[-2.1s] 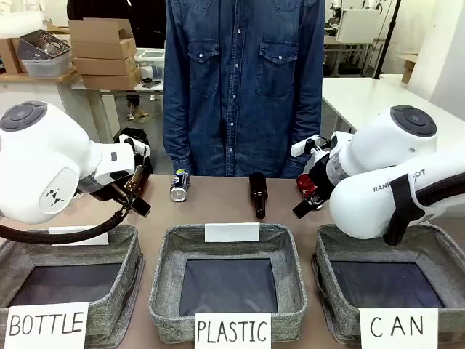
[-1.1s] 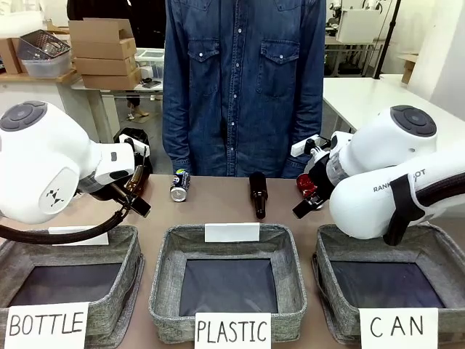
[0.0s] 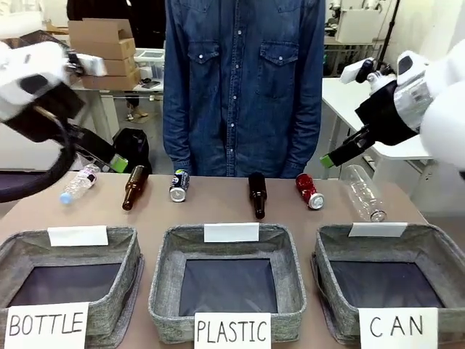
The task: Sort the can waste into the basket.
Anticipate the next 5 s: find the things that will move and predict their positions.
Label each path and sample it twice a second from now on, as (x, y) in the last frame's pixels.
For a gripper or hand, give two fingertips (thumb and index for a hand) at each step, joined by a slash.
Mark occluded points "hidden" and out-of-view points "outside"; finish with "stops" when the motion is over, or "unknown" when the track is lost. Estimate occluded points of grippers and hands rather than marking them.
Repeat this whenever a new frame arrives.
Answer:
small water bottle with blue cap: (81, 182) (81, 182) (81, 182) (81, 182) (81, 182) (92, 178) (149, 142) (211, 94) (207, 172) (203, 250) (198, 280)
hand on the left: outside outside outside (191, 153)/(187, 159) (147, 169)/(133, 175) (99, 184)/(74, 190) (156, 142)/(143, 150) (203, 85)/(229, 94) (207, 162)/(211, 184) (212, 240)/(193, 274) (219, 271)/(210, 300)
robot's left gripper: (123, 168)/(98, 156) (45, 143)/(49, 166) (38, 117)/(54, 154) (35, 121)/(51, 157) stops
robot's right gripper: (349, 145)/(326, 161) (400, 169)/(400, 151) (433, 156)/(440, 118) (430, 156)/(430, 120) (433, 159)/(436, 122) (415, 160)/(408, 128) (353, 172)/(328, 159) (347, 175)/(321, 165) (330, 183)/(302, 182) (320, 187)/(294, 186) (317, 194)/(292, 193)

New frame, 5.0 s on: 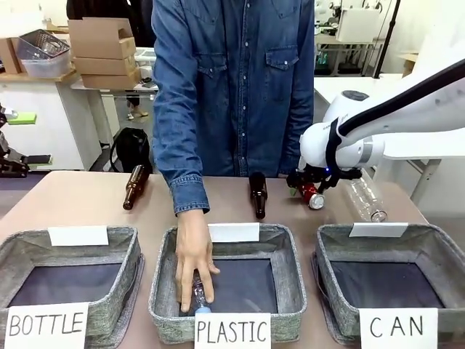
dented red can: (310, 191) (311, 191) (312, 190) (346, 196) (381, 202) (414, 210) (433, 221) (429, 229) (404, 270) (375, 286) (370, 282)
large clear plastic bottle: (365, 193) (365, 193) (365, 193) (365, 193) (365, 193) (365, 193) (365, 193) (365, 193) (344, 188) (297, 131) (261, 128)
hand on the left: (219, 271)/(210, 300) (208, 215)/(198, 232) (178, 170)/(173, 177) outside outside outside outside outside outside outside outside
hand on the right: outside outside outside outside outside outside outside (310, 166)/(323, 170) (326, 169)/(357, 179) (300, 120)/(288, 137) (274, 116)/(255, 132)
robot's right gripper: (317, 194)/(292, 193) (310, 198)/(302, 198) (309, 201)/(302, 200) (305, 202)/(305, 202) (328, 195)/(328, 195) (413, 238)/(413, 238) (429, 253)/(429, 253) (430, 240)/(433, 254) (432, 241)/(434, 254) (430, 237)/(433, 252) (411, 212)/(426, 192)

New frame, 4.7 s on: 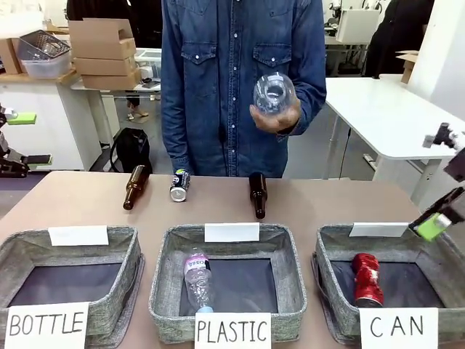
small water bottle with blue cap: (198, 280) (198, 280) (196, 279) (188, 277) (190, 277) stops
dark brown glass bottle: (259, 194) (259, 194) (259, 194) (259, 194) (259, 194) (259, 194) (258, 194) (257, 194) (257, 194) (242, 140) (232, 77)
large clear plastic bottle: (274, 95) (253, 151) (235, 214) (229, 284) (232, 282) (235, 280) stops
hand on the right: (292, 91)/(251, 108) (262, 132)/(258, 149) (237, 186)/(262, 202) (231, 268)/(259, 285) outside outside outside outside (246, 188)/(262, 196) (241, 131)/(239, 146) (242, 74)/(221, 85)
robot's left gripper: (36, 121)/(51, 158) (36, 121)/(51, 158) (36, 121)/(51, 158) (36, 121)/(51, 158) (36, 121)/(51, 158) (97, 136)/(92, 165) (146, 145)/(128, 165) (146, 145)/(128, 165) (155, 148)/(133, 164) (164, 157)/(139, 168) (142, 122)/(122, 141)
robot's right gripper: (417, 234)/(423, 239) (409, 183)/(427, 148) (404, 168)/(421, 128) (407, 172)/(425, 133) stops

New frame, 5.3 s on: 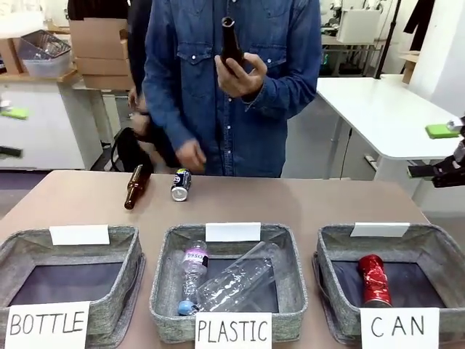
dark brown glass bottle: (232, 49) (225, 55) (203, 84) (122, 205) (77, 283) (76, 279) stops
hand on the left: (204, 159)/(201, 169) (218, 99)/(214, 116) (214, 75)/(206, 97) (135, 193)/(109, 216) (97, 262)/(65, 286) (135, 198)/(111, 217) (196, 172)/(187, 175) outside outside outside (145, 178)/(124, 189)
hand on the right: (246, 55)/(217, 57) (248, 80)/(221, 90) (252, 108)/(230, 123) (265, 150)/(260, 157) (271, 175)/(277, 179) (270, 177)/(275, 180) outside outside outside outside outside
robot's left gripper: (32, 118)/(28, 151) (97, 148)/(88, 175) (48, 132)/(42, 163) outside outside outside (87, 139)/(64, 165) (165, 168)/(137, 179) (154, 152)/(125, 165) (203, 185)/(177, 192) (198, 176)/(171, 183)

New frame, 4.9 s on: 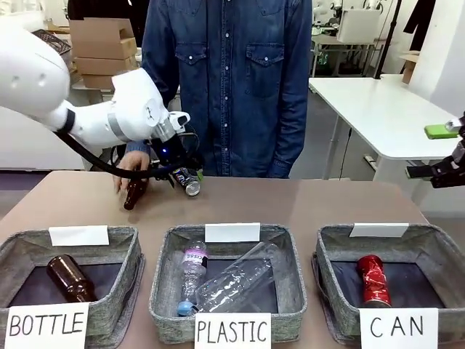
brown glass bottle: (136, 185) (135, 180) (185, 108) (205, 62) (148, 131) (72, 228) (52, 258) (35, 282) stops
hand on the left: (145, 180)/(124, 190) (145, 173)/(124, 185) (182, 95)/(202, 115) (193, 58)/(223, 57) (147, 125)/(151, 133) (87, 218)/(57, 243) (80, 217)/(55, 237) (94, 206)/(76, 218) (173, 162)/(166, 164) outside outside
robot's left gripper: (201, 179)/(174, 186) (189, 188)/(160, 193) (30, 194)/(43, 205) outside outside outside outside outside outside (91, 131)/(73, 162) (85, 128)/(67, 160)

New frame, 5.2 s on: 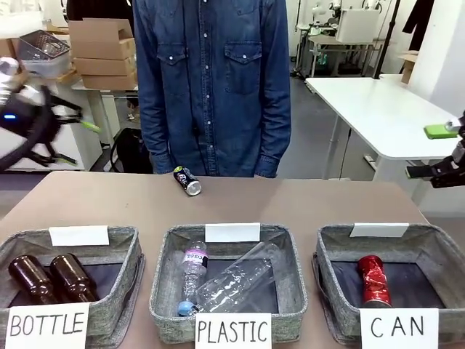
black drink can: (187, 181) (187, 181) (187, 181) (187, 181) (187, 181) (186, 181) (186, 182) (169, 180) (121, 203) (124, 220) (168, 224)
robot's left gripper: (96, 131)/(75, 162) (168, 161)/(141, 182) (195, 170)/(170, 187) (203, 173)/(181, 188) (201, 177)/(179, 190) (188, 188)/(186, 189) (191, 186)/(182, 190) (188, 183)/(177, 187) (139, 209)/(125, 210) (97, 234)/(87, 231) (117, 232)/(107, 228)

